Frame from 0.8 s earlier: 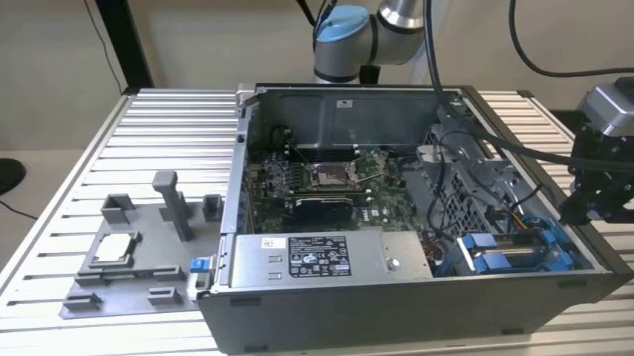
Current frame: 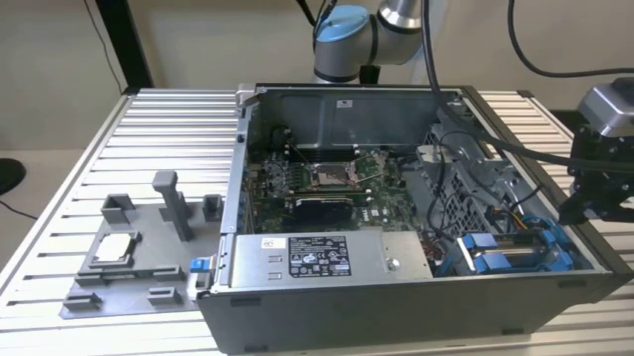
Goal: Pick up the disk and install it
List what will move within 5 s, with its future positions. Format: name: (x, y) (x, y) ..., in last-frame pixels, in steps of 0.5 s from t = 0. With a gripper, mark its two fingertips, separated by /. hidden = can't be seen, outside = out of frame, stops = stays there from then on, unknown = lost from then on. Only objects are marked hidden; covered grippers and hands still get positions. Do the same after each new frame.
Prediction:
black robot gripper: (559, 217)/(563, 222) (552, 215)/(556, 221) (546, 214)/(550, 220) (538, 212)/(541, 218) (525, 212)/(529, 218) (519, 214)/(522, 220) (515, 217)/(519, 222) (515, 217)/(519, 222) (512, 222)/(516, 227) (509, 226)/(513, 232) (507, 229)/(511, 235)

